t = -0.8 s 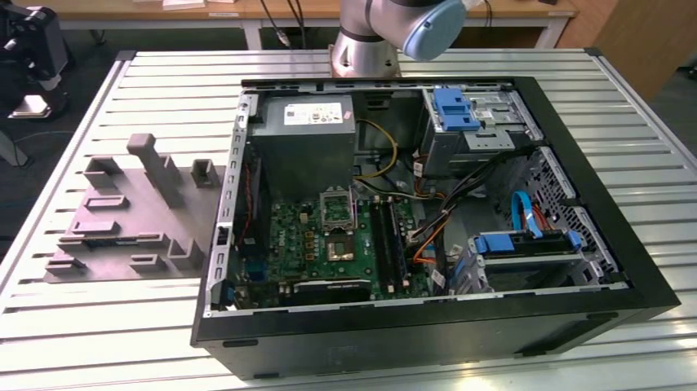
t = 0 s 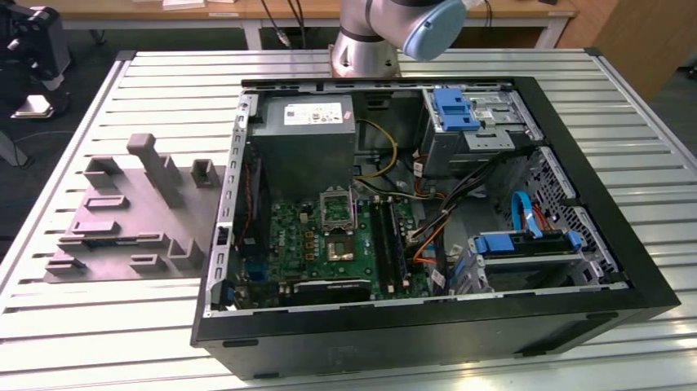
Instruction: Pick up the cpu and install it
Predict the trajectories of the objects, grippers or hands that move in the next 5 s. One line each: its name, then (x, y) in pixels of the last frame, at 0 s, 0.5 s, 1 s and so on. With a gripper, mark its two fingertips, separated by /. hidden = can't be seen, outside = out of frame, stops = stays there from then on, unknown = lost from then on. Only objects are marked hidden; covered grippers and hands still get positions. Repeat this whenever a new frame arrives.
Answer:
gripper: (63, 117)/(27, 118) (64, 117)/(29, 118) (66, 117)/(30, 118) (71, 117)/(36, 118) (73, 117)/(37, 118) (75, 117)/(39, 118) (76, 116)/(41, 118) (78, 116)/(42, 117) (80, 116)/(45, 117) stops

